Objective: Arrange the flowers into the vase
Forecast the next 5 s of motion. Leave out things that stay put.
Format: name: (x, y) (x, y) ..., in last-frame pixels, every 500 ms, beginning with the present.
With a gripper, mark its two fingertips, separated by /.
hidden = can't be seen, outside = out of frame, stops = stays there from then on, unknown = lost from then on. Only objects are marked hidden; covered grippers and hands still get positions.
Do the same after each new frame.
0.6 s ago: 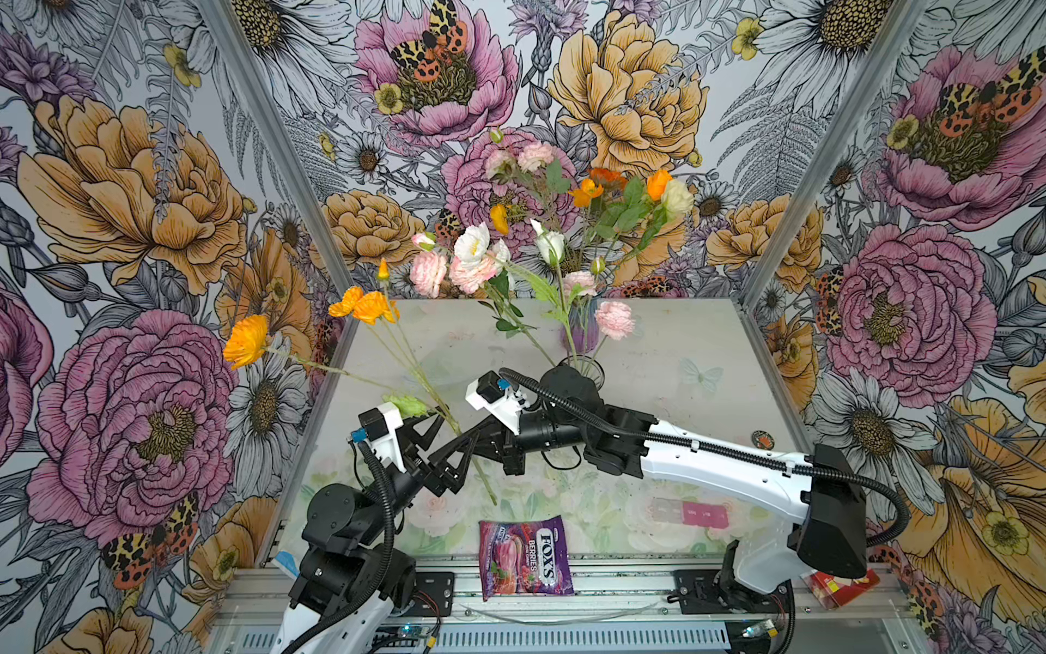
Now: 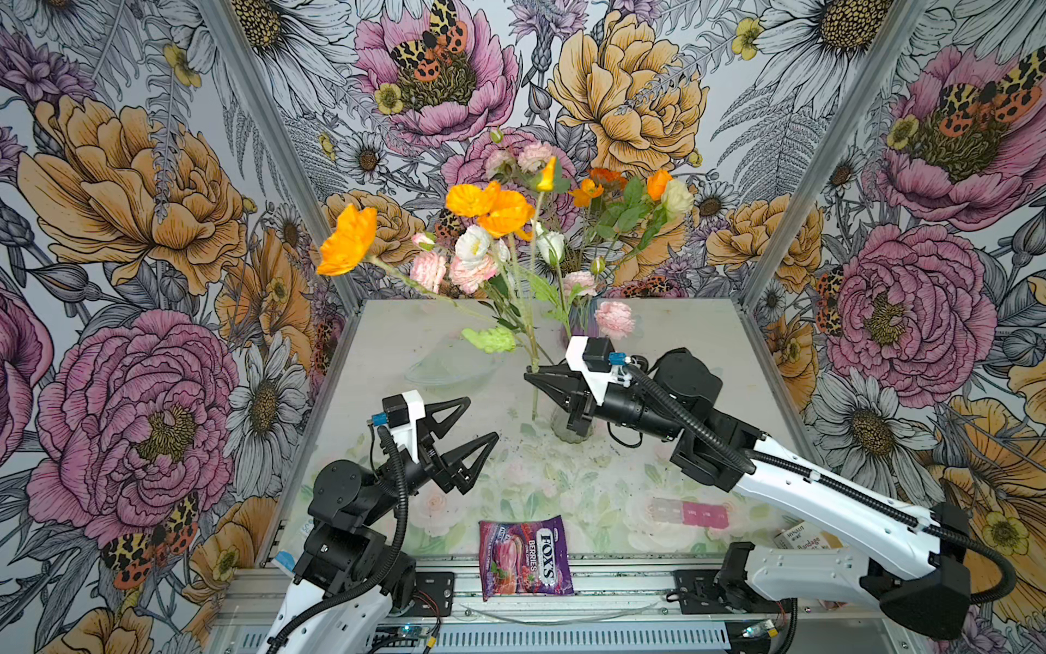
orange poppy flower stem: (481, 265) (558, 249) (636, 234) (641, 250) (641, 263) (616, 309) stops
robot's left gripper: (470, 400)/(497, 434) (519, 379)/(545, 417) (542, 380)/(563, 420) (542, 381)/(562, 421) (542, 382)/(562, 422) (542, 382)/(562, 422) (542, 382)/(562, 421) (526, 375)/(550, 415) (417, 404)/(463, 402) (367, 402)/(411, 384) (379, 393)/(422, 384)
robot's right gripper: (526, 373)/(527, 370) (596, 344)/(598, 343) (608, 335)/(611, 334) (604, 351)/(607, 350) (600, 357)/(602, 357) (590, 366)/(599, 364) (585, 373)/(603, 367) (611, 383)/(642, 372) (669, 397)/(718, 399) (696, 393)/(739, 404) (676, 389)/(717, 391)

